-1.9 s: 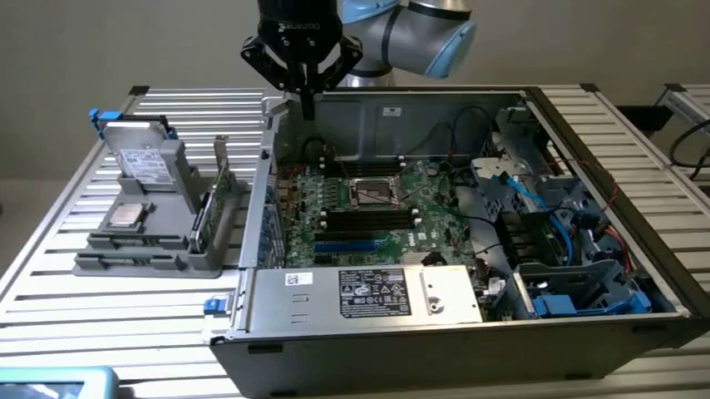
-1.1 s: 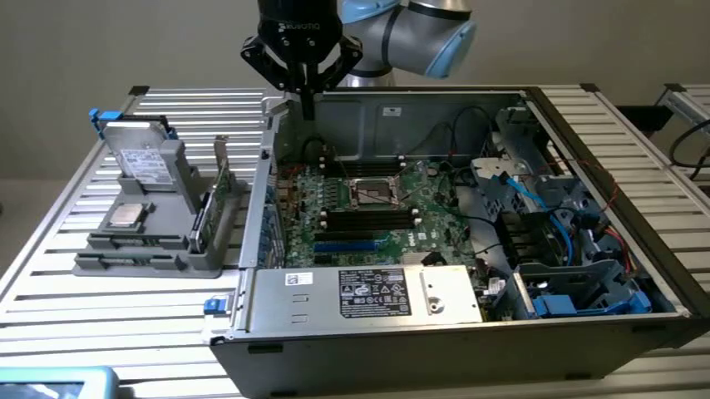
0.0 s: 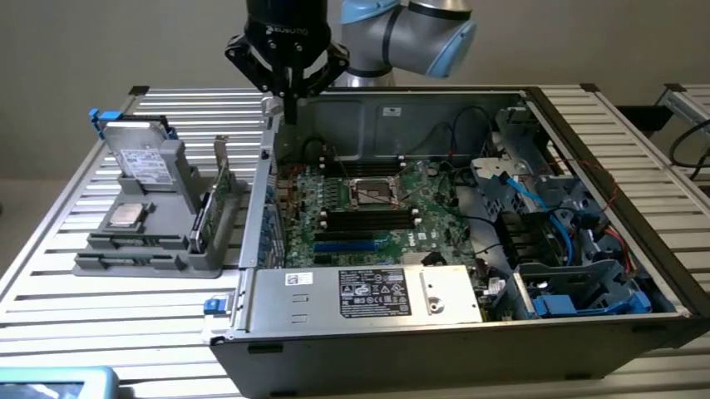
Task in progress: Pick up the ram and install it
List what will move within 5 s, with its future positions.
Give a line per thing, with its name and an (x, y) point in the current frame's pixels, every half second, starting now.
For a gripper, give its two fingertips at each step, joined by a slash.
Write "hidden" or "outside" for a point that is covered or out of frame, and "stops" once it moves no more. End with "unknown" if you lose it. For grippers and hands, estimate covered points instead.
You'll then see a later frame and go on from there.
gripper: (290, 120)/(289, 120) (272, 123)/(271, 123) (253, 126)/(253, 126) (235, 128)/(234, 128) (216, 131)/(215, 131) (198, 136)/(197, 136) (189, 144)/(188, 144) (184, 151)/(184, 151) (177, 157)/(177, 157) (164, 164)/(164, 164) (154, 171)/(154, 171)

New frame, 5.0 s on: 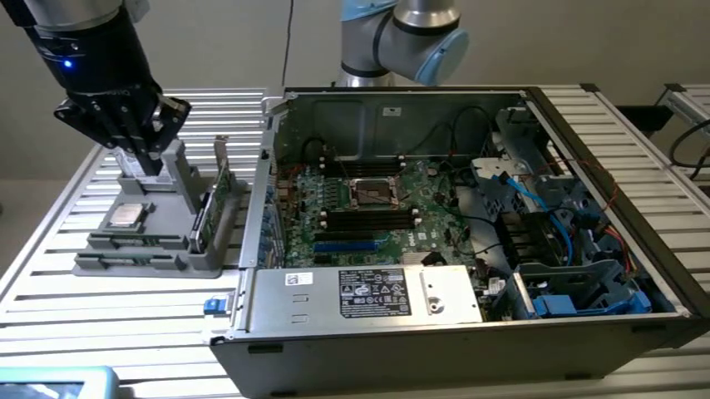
gripper: (154, 171)/(154, 171) (144, 175)/(144, 175) (134, 178)/(133, 178) (126, 181)/(126, 181) (119, 183)/(118, 183) (114, 184)/(113, 184) stops

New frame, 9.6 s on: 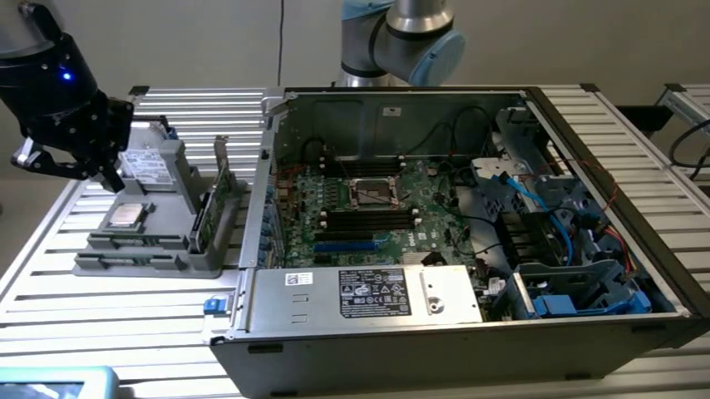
gripper: (115, 188)/(114, 189) (115, 188)/(115, 189) (115, 188)/(115, 188) (115, 188)/(115, 188) (115, 188)/(115, 188) (115, 186)/(111, 192) (111, 183)/(98, 200) (113, 187)/(99, 206) (115, 193)/(102, 211) (117, 200)/(104, 219) (120, 205)/(107, 224)

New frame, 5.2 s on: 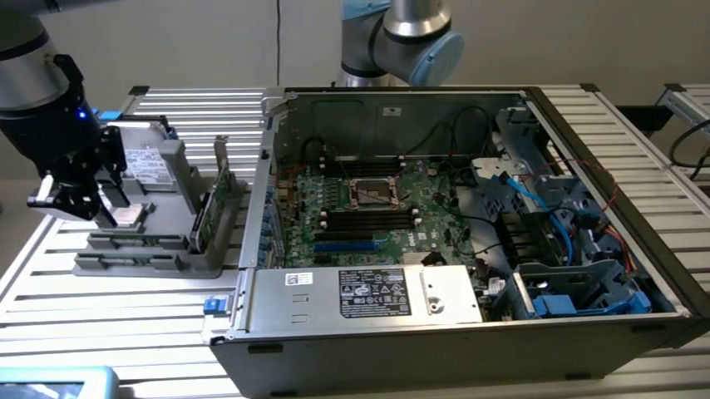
gripper: (121, 207)/(109, 226) (124, 212)/(113, 231) (126, 216)/(116, 235) (128, 223)/(118, 243) (131, 228)/(121, 247) (133, 232)/(124, 251) (137, 236)/(127, 255) (139, 240)/(130, 259) (141, 243)/(132, 262) stops

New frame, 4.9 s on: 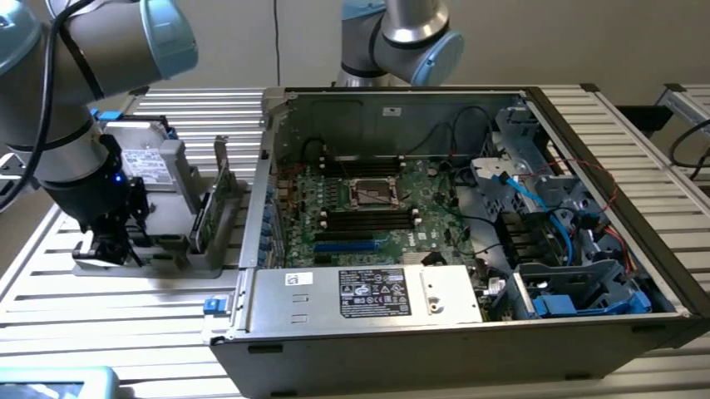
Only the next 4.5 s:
green RAM stick: (130, 263) (130, 263) (130, 263) (127, 259) (123, 252) (114, 242) (107, 233) (101, 223) (94, 214) (95, 206)
gripper: (143, 247)/(134, 266) (144, 248)/(135, 267) (144, 251)/(136, 267) (141, 257)/(139, 262) (134, 251)/(133, 253) (127, 242)/(126, 244) (120, 232)/(118, 234) (112, 222)/(111, 224) (110, 213)/(108, 216) (113, 205)/(111, 208)

